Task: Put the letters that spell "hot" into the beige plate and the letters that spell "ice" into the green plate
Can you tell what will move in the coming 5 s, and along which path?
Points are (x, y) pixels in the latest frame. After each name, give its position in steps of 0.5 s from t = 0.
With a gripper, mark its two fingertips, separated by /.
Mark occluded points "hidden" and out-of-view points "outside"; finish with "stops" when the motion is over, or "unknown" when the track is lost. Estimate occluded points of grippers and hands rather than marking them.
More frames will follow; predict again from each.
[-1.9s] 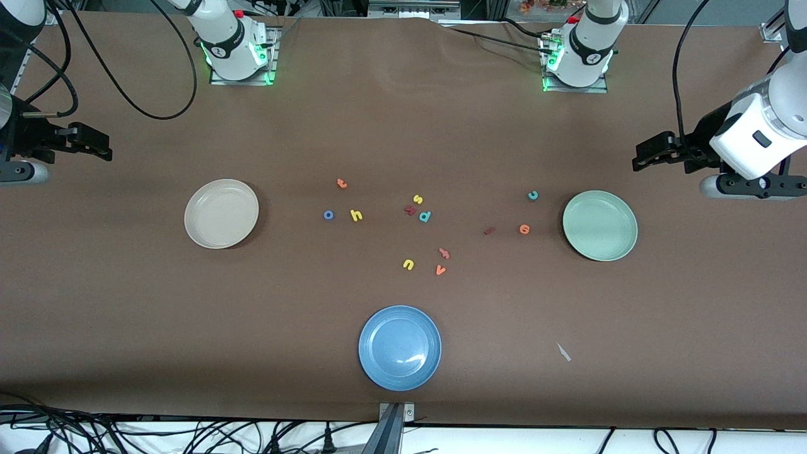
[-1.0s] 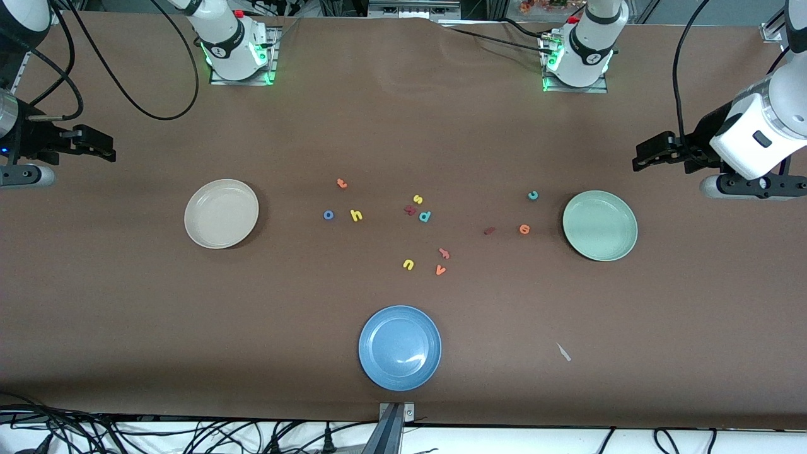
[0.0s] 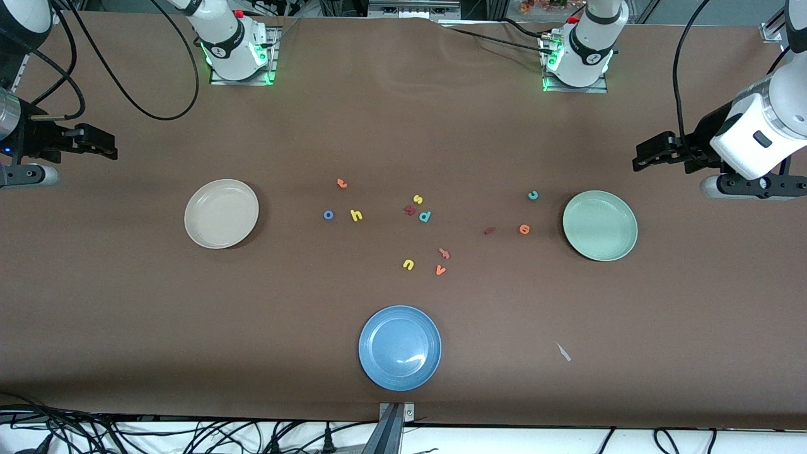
robot's left gripper: (636, 165)/(684, 167) (635, 165)/(683, 167) (635, 165)/(683, 167) (636, 165)/(683, 167) (635, 165)/(683, 167) (635, 160)/(683, 159) (649, 169)/(700, 170) (658, 202)/(710, 206) (647, 206)/(696, 211) (594, 205)/(635, 204) (550, 210)/(587, 202)
robot's right gripper: (63, 158)/(114, 155) (64, 155)/(114, 152) (53, 152)/(104, 150) (56, 143)/(106, 141) (56, 140)/(106, 139) (56, 140)/(106, 139) (56, 140)/(106, 138) stops

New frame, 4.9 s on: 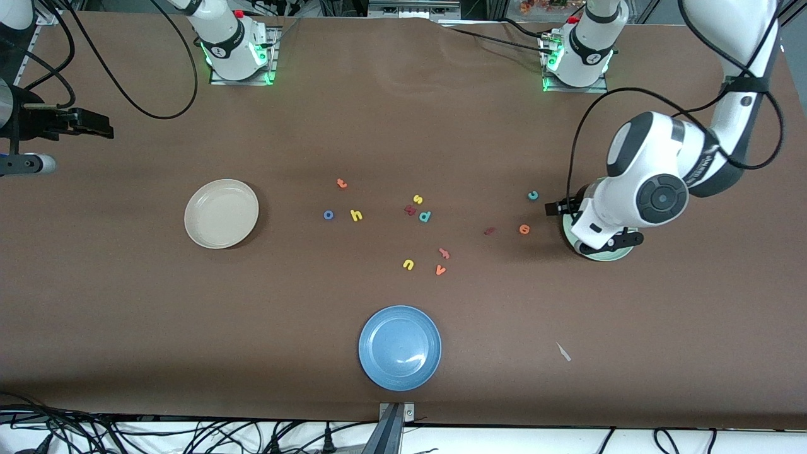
robot's left gripper: (554, 207)/(591, 199) (535, 216)/(568, 206) (533, 209)/(563, 198) (529, 207)/(556, 196) (528, 201)/(548, 193) (522, 196)/(539, 188) (522, 194)/(538, 187) (523, 194)/(536, 188) (524, 193)/(532, 190) (527, 193)/(531, 192) (534, 195)/(537, 194)
robot's right gripper: (61, 136)/(111, 134) (60, 136)/(110, 134) (59, 141)/(108, 139) (63, 145)/(112, 142) (150, 180)/(197, 173) (231, 216)/(271, 211) (276, 216)/(311, 212) (301, 218)/(333, 213) (307, 214)/(338, 209) (311, 213)/(339, 208) (316, 213)/(334, 210)

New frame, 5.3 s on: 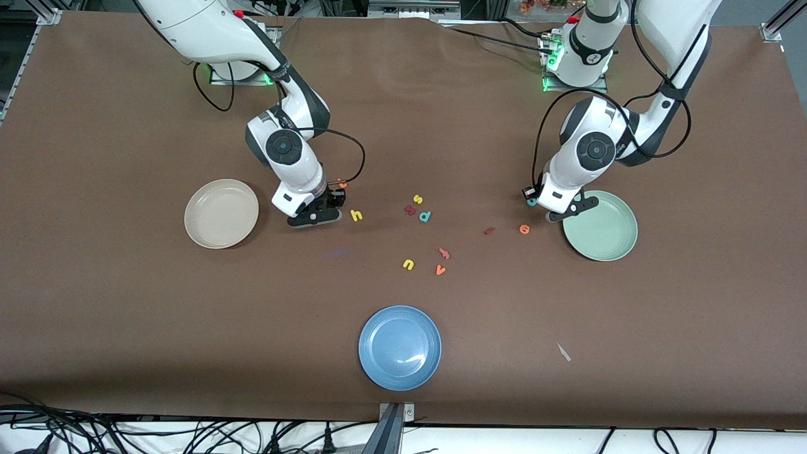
teal letter c: (532, 201) hidden hidden hidden hidden hidden hidden (595, 213) hidden hidden (595, 213)
robot's left gripper: (535, 195)/(539, 193) (528, 204)/(542, 198) (526, 205)/(537, 200) (527, 203)/(534, 200) (557, 196)/(565, 193) (594, 206)/(603, 204) (575, 216)/(605, 208) (523, 227)/(549, 213) (516, 230)/(533, 220) (517, 233)/(533, 224) (519, 233)/(527, 228)
robot's right gripper: (320, 213)/(333, 211) (321, 213)/(336, 210) (324, 214)/(336, 212) (326, 218)/(334, 216) (284, 224)/(293, 221) (220, 210)/(230, 207) (215, 206)/(237, 201) (279, 199)/(300, 197) (323, 190)/(344, 190) (330, 187)/(351, 188) (329, 185)/(350, 186)

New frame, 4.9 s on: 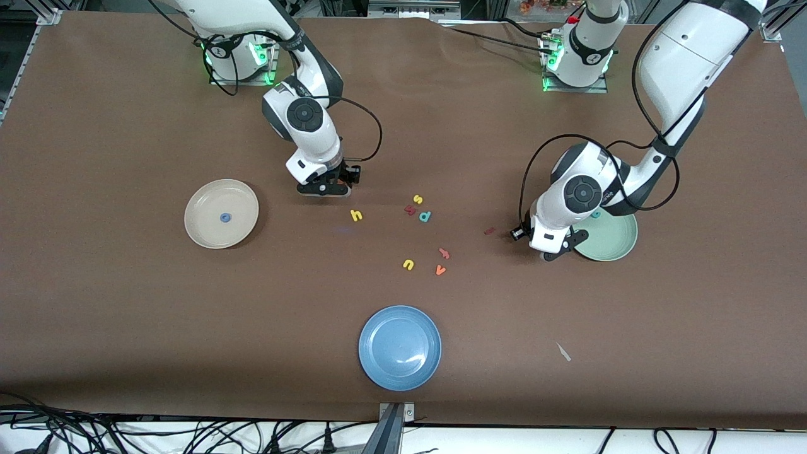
robot's left gripper: (517, 234)/(530, 226) (519, 233)/(526, 228) (544, 227)/(553, 223) (591, 215)/(600, 213) (573, 220)/(601, 213) (537, 226)/(566, 211) (497, 238)/(519, 219) (486, 240)/(504, 222) (482, 239)/(500, 224) stops

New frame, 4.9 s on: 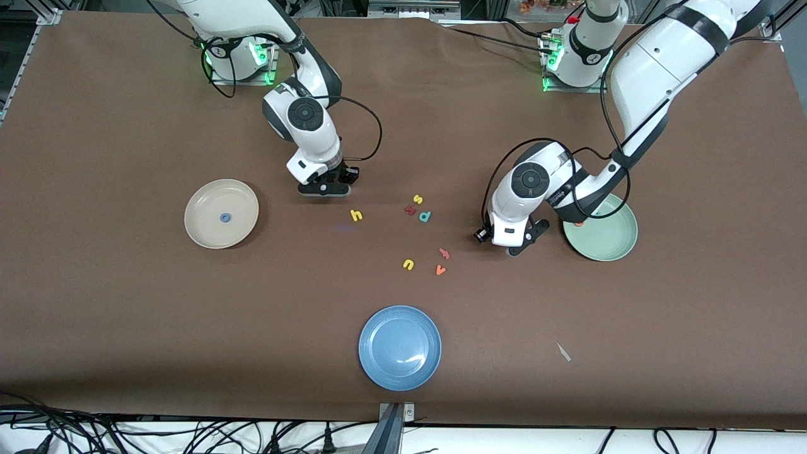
robot's left gripper: (482, 237)/(496, 226) (482, 235)/(492, 227) (483, 234)/(491, 228) (518, 229)/(526, 223) (588, 218)/(599, 214) (587, 218)/(604, 213) (591, 216)/(628, 205) (609, 211)/(653, 200) (652, 208)/(702, 207) (654, 208)/(705, 210) (653, 223)/(700, 220)
robot's right gripper: (335, 187)/(344, 187) (335, 187)/(341, 186) (293, 196)/(300, 196) (226, 214)/(234, 212) (223, 208)/(247, 205) (302, 203)/(327, 203) (344, 215)/(367, 215) (349, 216)/(373, 213) (350, 214)/(374, 211) (344, 221)/(367, 217) (346, 222)/(364, 218)

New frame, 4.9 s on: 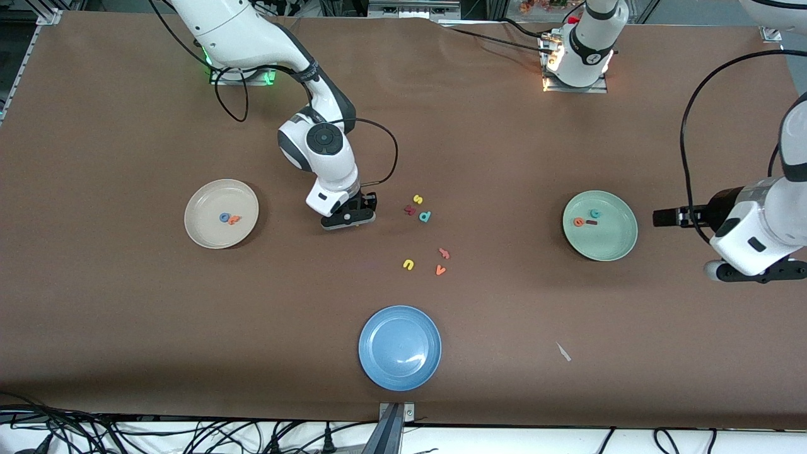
robot's left gripper: (657, 218)/(702, 216) (642, 224)/(689, 221) (642, 219)/(689, 216) stops
robot's right gripper: (345, 222)/(365, 218) (351, 223)/(360, 221) (313, 231)/(323, 229) (232, 219)/(242, 216) (204, 202)/(230, 195) (179, 197)/(217, 192) (109, 171)/(158, 168) (86, 157)/(137, 156) (101, 155)/(149, 153) stops

